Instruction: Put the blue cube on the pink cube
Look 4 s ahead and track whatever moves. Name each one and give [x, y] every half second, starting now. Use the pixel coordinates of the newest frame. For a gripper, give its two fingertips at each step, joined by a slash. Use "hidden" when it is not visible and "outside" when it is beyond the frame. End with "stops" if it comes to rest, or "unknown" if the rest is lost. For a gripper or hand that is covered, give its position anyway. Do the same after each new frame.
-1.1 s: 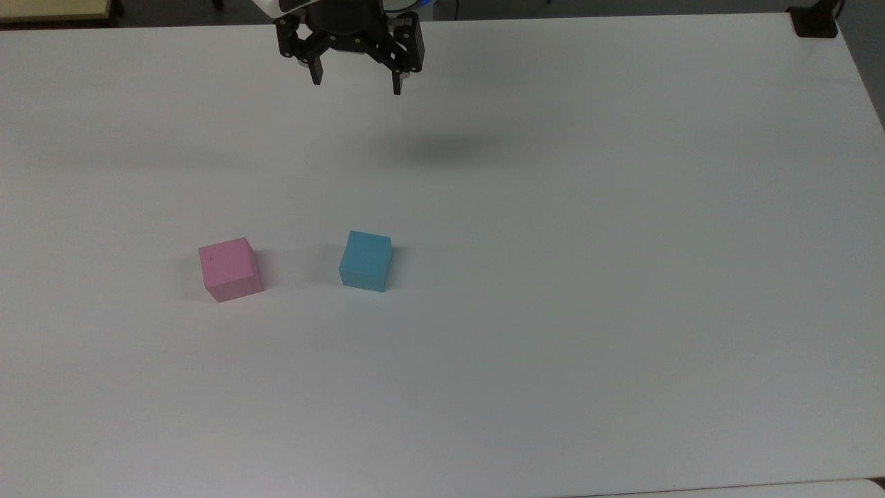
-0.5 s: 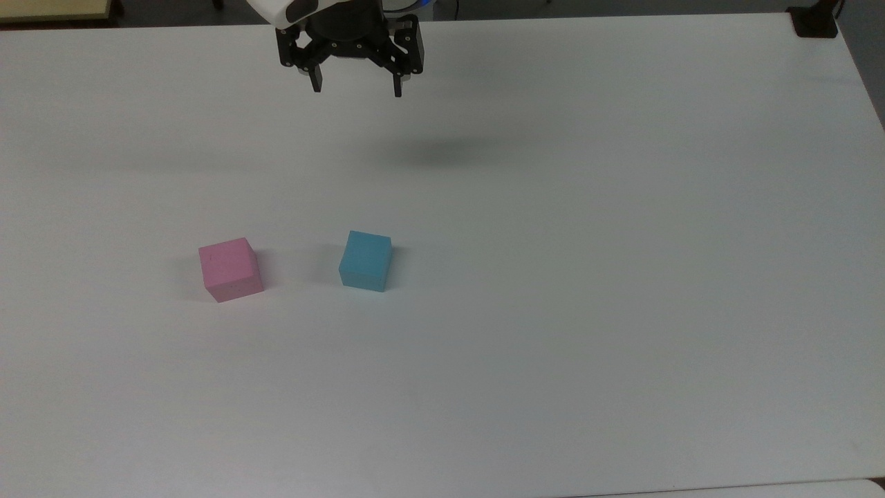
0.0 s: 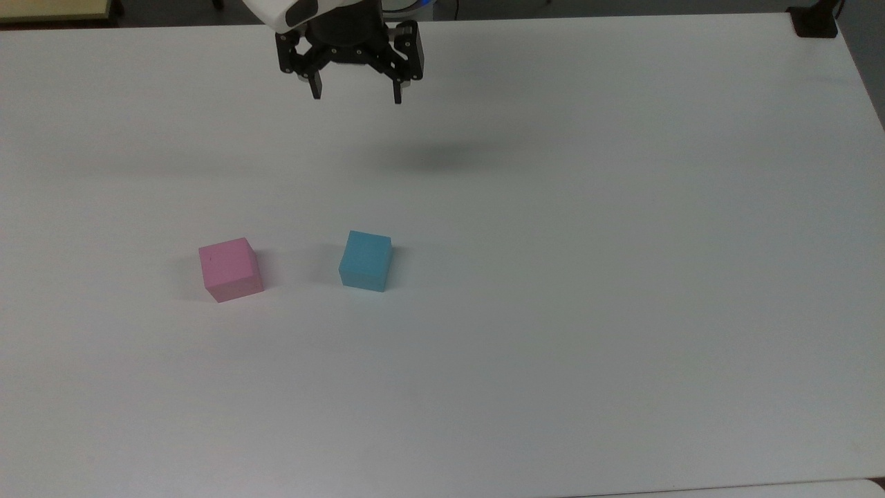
blue cube: [366, 261] [366, 261] [368, 261] [366, 261] [363, 261] [346, 254] [298, 238] [232, 238] [216, 252]
gripper: [321, 93]/[394, 97] [313, 171]/[380, 181] [325, 227]/[382, 246] [325, 232]/[384, 252] [332, 236]/[390, 254] [336, 248]/[375, 260] [277, 224]/[318, 228] [196, 231]/[239, 232] [187, 244]/[247, 243]

